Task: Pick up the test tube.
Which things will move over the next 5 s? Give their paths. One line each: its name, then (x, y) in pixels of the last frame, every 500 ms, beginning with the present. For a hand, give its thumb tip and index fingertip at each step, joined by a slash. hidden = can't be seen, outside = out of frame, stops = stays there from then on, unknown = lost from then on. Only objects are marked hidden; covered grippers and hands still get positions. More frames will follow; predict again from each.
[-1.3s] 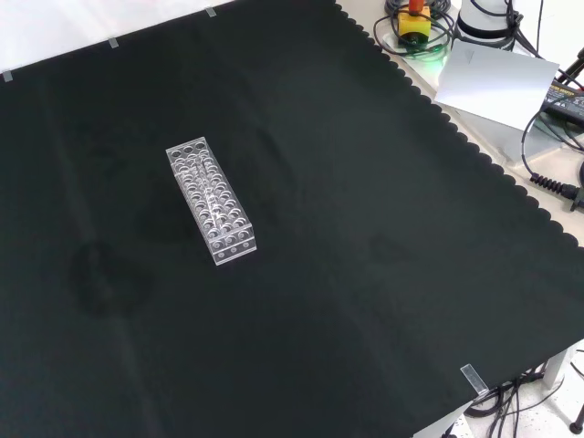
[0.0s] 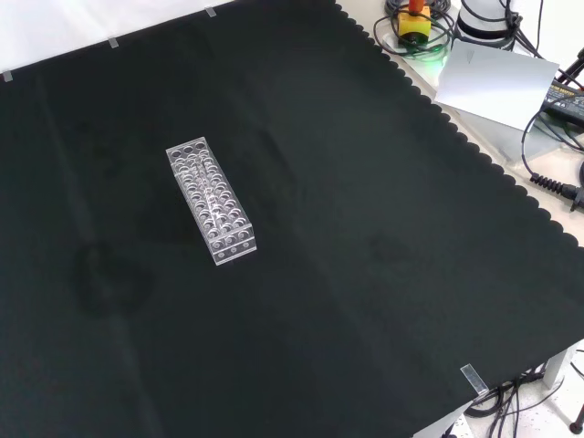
white five-fingered robot hand: outside outside (244, 44)/(164, 35) (228, 87)/(154, 85) (227, 120)/(160, 123) (228, 141)/(164, 148) (230, 155)/(170, 165) (235, 162)/(182, 172) (236, 165)/(186, 175) (237, 169)/(190, 177) (233, 174)/(197, 181)

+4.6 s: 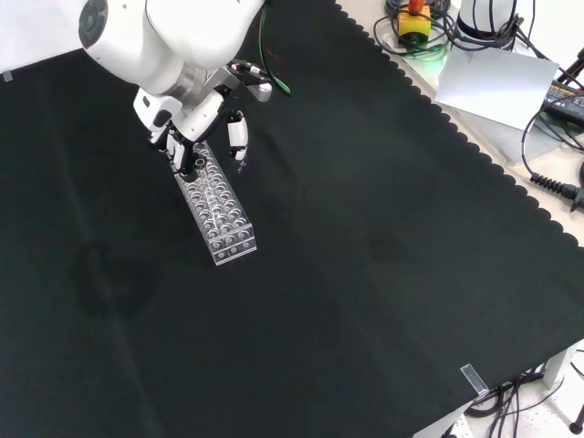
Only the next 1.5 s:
white five-fingered robot hand: (237, 170)/(191, 178) (232, 175)/(199, 182) (226, 175)/(202, 180) (220, 169)/(198, 169)

